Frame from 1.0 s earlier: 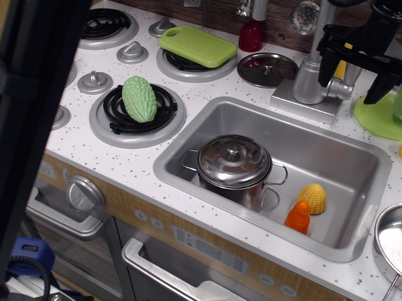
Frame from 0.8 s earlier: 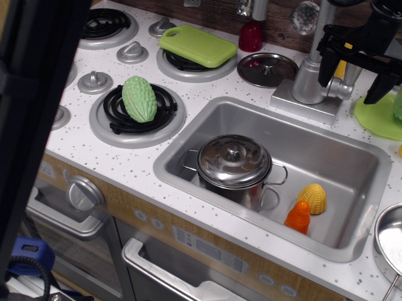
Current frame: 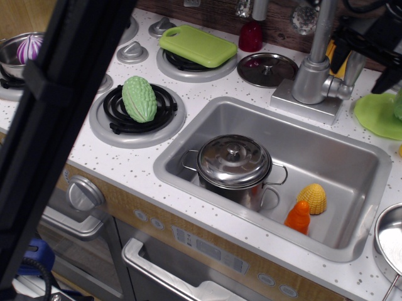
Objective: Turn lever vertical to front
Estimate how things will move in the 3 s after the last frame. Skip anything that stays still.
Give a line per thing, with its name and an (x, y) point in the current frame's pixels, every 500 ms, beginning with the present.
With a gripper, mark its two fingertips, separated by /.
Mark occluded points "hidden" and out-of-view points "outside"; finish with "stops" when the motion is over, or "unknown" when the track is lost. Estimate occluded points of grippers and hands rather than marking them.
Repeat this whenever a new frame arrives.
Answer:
silver faucet lever: (351, 75) (351, 74) (351, 74) (350, 75) (349, 78) (345, 90) (340, 104)
black robot gripper: (334, 73)/(375, 93) (338, 63)/(377, 84) (335, 54)/(373, 75) (345, 61)/(366, 70) (342, 70)/(364, 77) (335, 90)/(357, 96) (326, 122)/(347, 127)

